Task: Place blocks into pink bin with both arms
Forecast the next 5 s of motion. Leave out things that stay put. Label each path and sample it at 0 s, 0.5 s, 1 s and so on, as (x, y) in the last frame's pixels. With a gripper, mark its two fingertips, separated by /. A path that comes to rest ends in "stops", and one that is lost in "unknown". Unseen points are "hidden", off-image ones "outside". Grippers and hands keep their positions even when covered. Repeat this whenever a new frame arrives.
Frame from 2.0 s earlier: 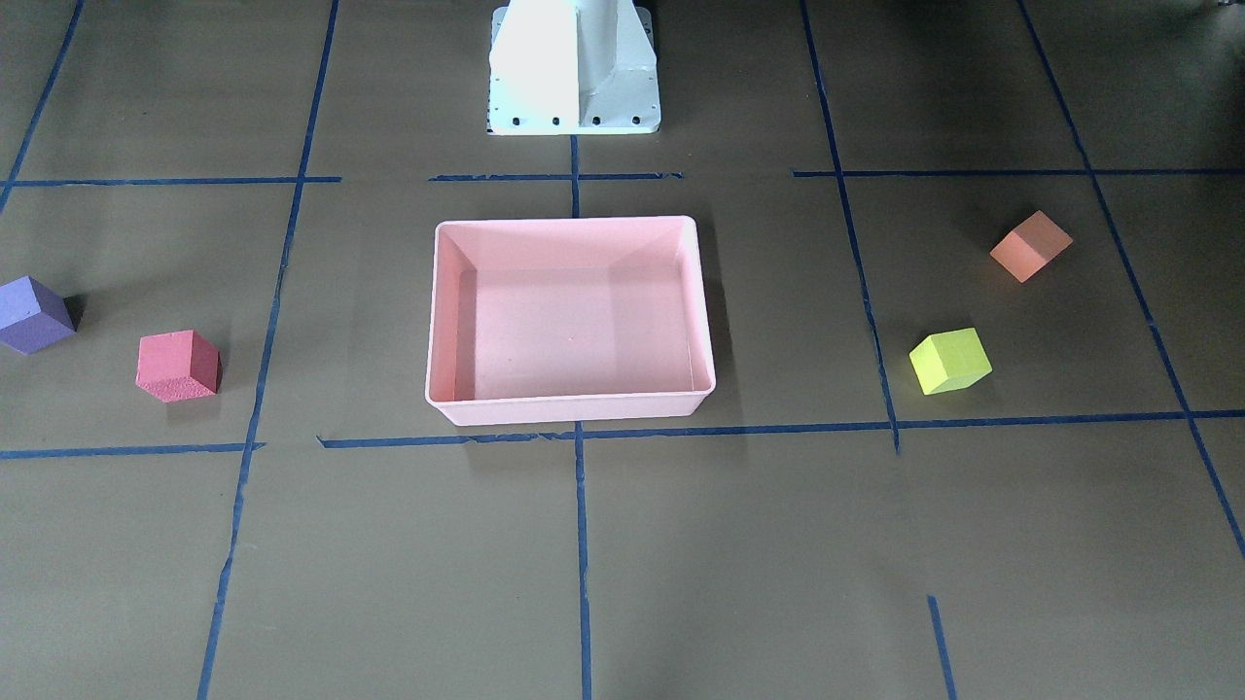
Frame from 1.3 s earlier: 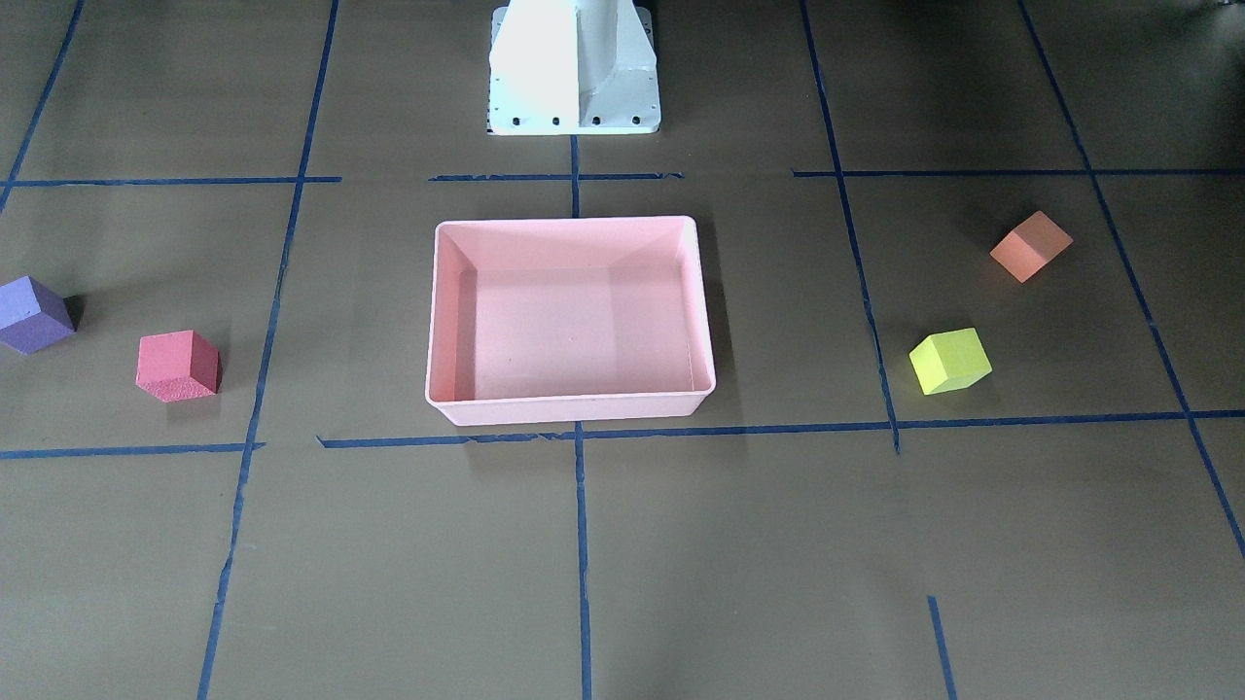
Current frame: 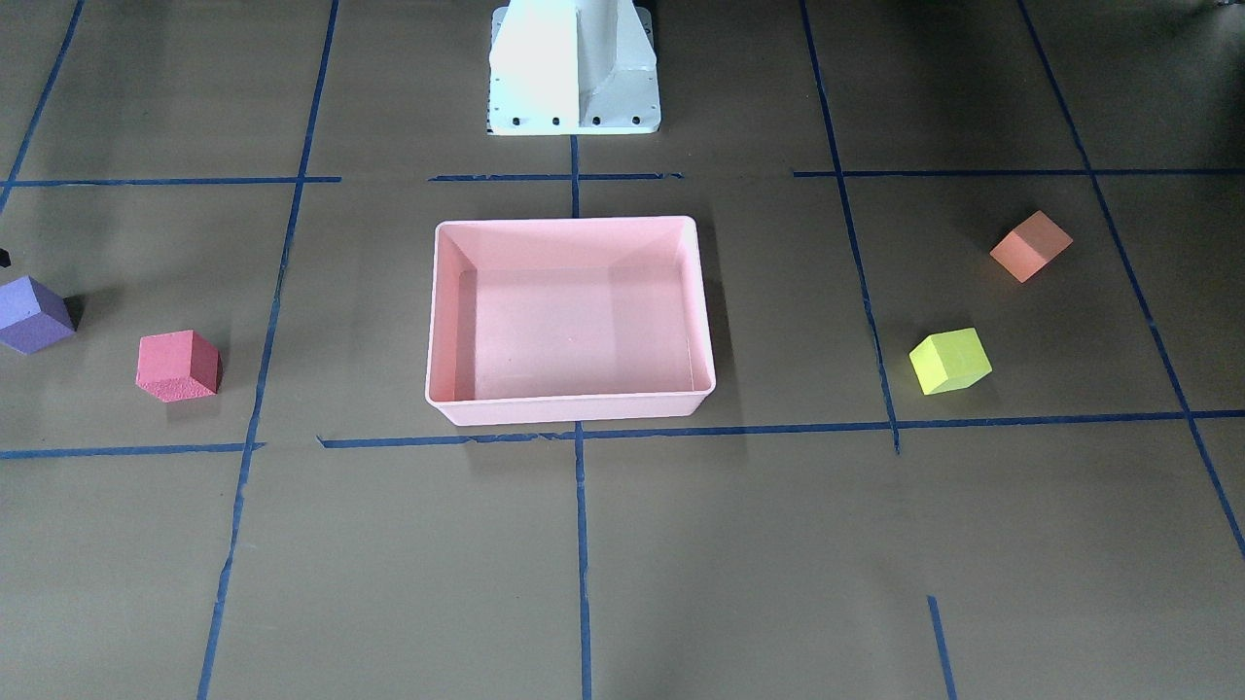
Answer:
purple block: (31, 315) (31, 315) (31, 315) (89, 297) (177, 271) (290, 247) (453, 228) (514, 236) (524, 257) (533, 278) (533, 278)
robot's right gripper: (2, 259)/outside (28, 286)/outside (54, 291)/outside (64, 300)/(15, 325) (134, 259)/(94, 283) (341, 224)/(305, 248) (507, 204)/(471, 227) (536, 212)/(484, 241) (490, 228)/(427, 256) (332, 283)/(267, 306) (236, 339)/(164, 355)

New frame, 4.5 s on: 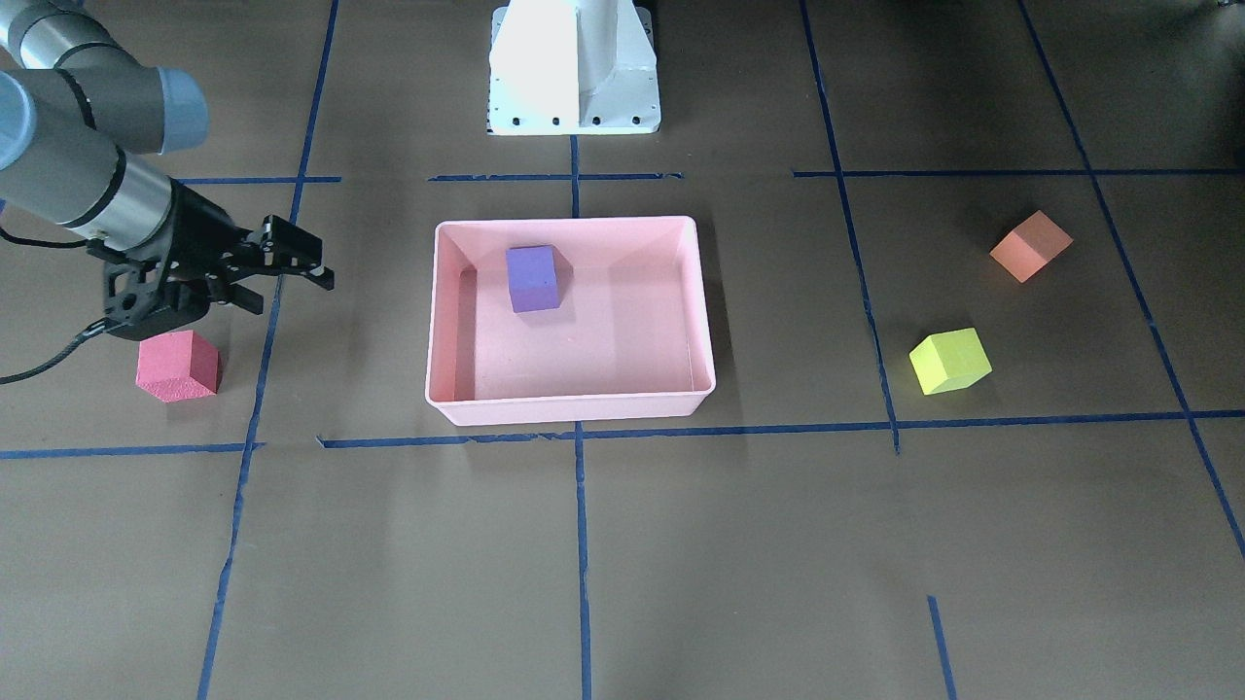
red block: (177, 366) (177, 366) (177, 366) (177, 366) (177, 366) (177, 366) (177, 366) (263, 349) (348, 332) (407, 334) (465, 335)
robot's right gripper: (332, 283)/(267, 306) (236, 339)/(164, 355) (229, 350)/(156, 363) (220, 353)/(146, 365) (200, 351)/(126, 362) (207, 354)/(137, 365) (212, 357)/(159, 366) (266, 353)/(218, 366) (379, 318)/(332, 340) (507, 281)/(462, 301) (529, 299)/(480, 315)

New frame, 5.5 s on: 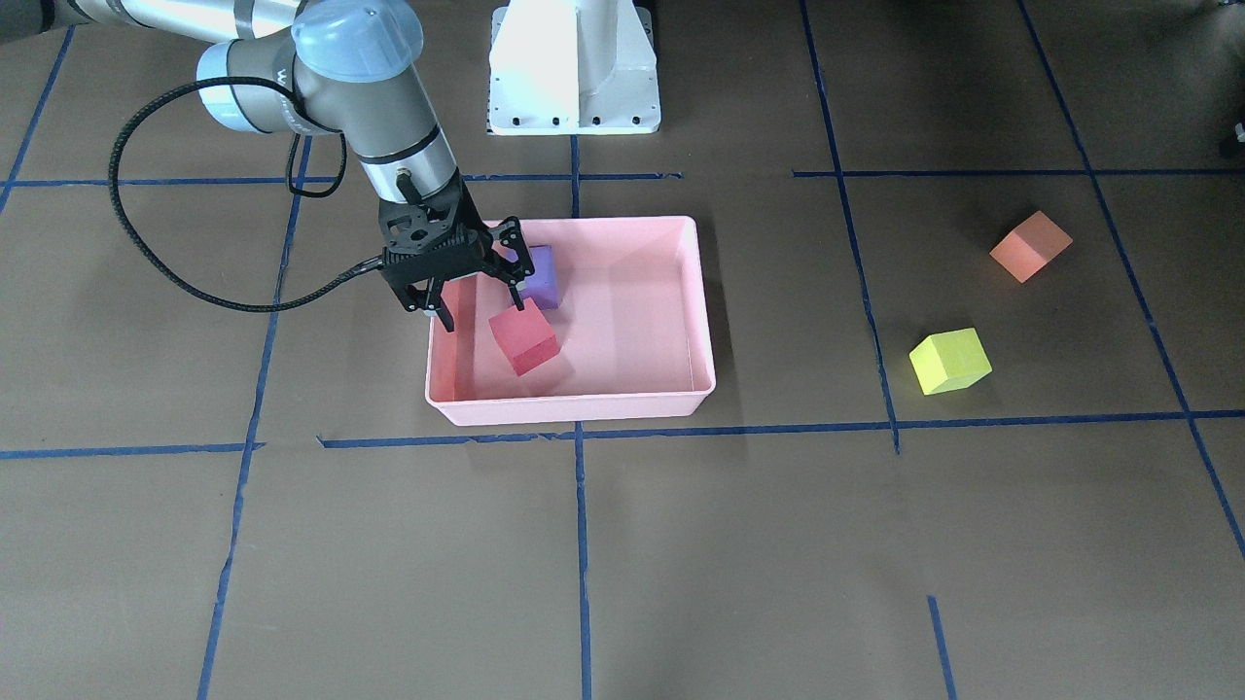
orange block: (1031, 245) (1031, 245) (1031, 245) (1031, 245) (1031, 245) (1020, 242) (955, 239) (792, 237) (680, 247) (670, 282) (663, 305)
robot's left gripper: outside/(1226, 154) outside/(1207, 188) (1139, 224)/(1084, 229) (1094, 227)/(1041, 243) (1078, 225)/(1026, 242) (1057, 232)/(1005, 247) (1008, 253)/(974, 259) (826, 252)/(794, 258) (689, 247)/(647, 254) (722, 251)/(664, 261) (850, 284)/(792, 286)
robot's right gripper: (513, 309)/(452, 327) (366, 319)/(297, 340) (195, 315)/(120, 343) (164, 312)/(88, 341) (162, 310)/(85, 340) (158, 306)/(81, 336) (157, 306)/(79, 335) stops

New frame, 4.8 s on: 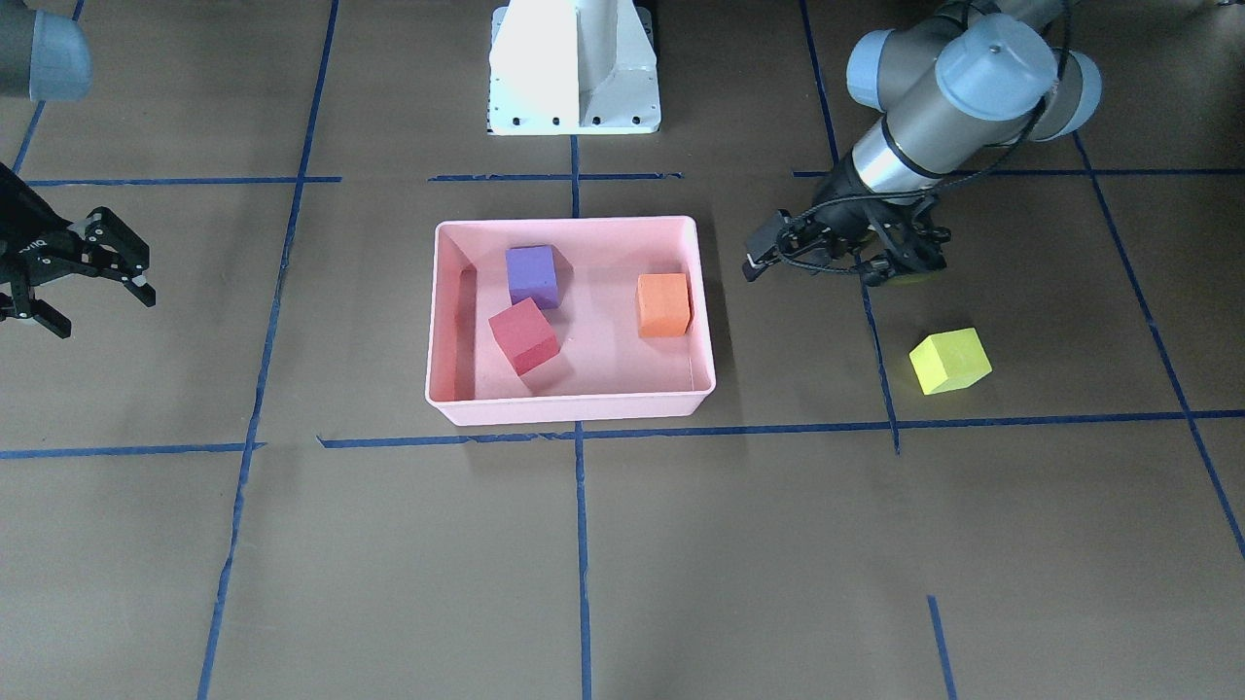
yellow block: (949, 362) (949, 362) (949, 362) (937, 364) (900, 370) (863, 377) (790, 352) (701, 312) (611, 272) stops
robot's left gripper: (801, 271)/(743, 277) (940, 320)/(879, 321) (1001, 359)/(936, 364) (994, 363)/(932, 370) (968, 358)/(909, 365) (908, 374)/(868, 378) (761, 310)/(721, 312) (635, 248)/(592, 248) (659, 260)/(598, 258) (822, 265)/(763, 262) (1033, 270)/(966, 261)
robot's right gripper: (150, 301)/(71, 330) (152, 297)/(73, 327) (151, 293)/(71, 322) (147, 288)/(67, 318) (147, 289)/(66, 319) (148, 290)/(68, 319) (149, 291)/(69, 320) (148, 290)/(68, 319) (147, 289)/(66, 319) (107, 286)/(21, 316) outside

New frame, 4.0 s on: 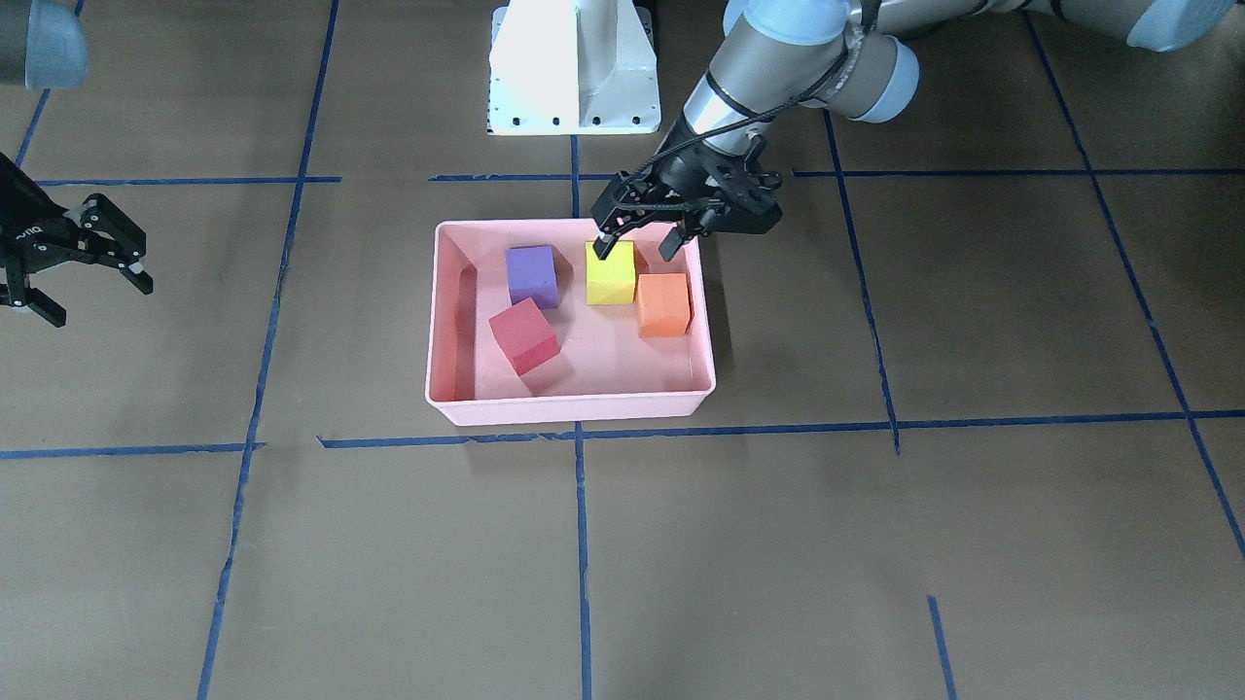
robot's left gripper: (659, 260)/(598, 258) (822, 265)/(763, 262) (1033, 270)/(966, 261) outside/(1181, 207) outside outside/(1238, 149) outside/(1242, 156) outside/(1238, 151) stops
robot's right gripper: (147, 289)/(66, 319) (107, 286)/(21, 316) outside outside outside outside outside outside outside stops

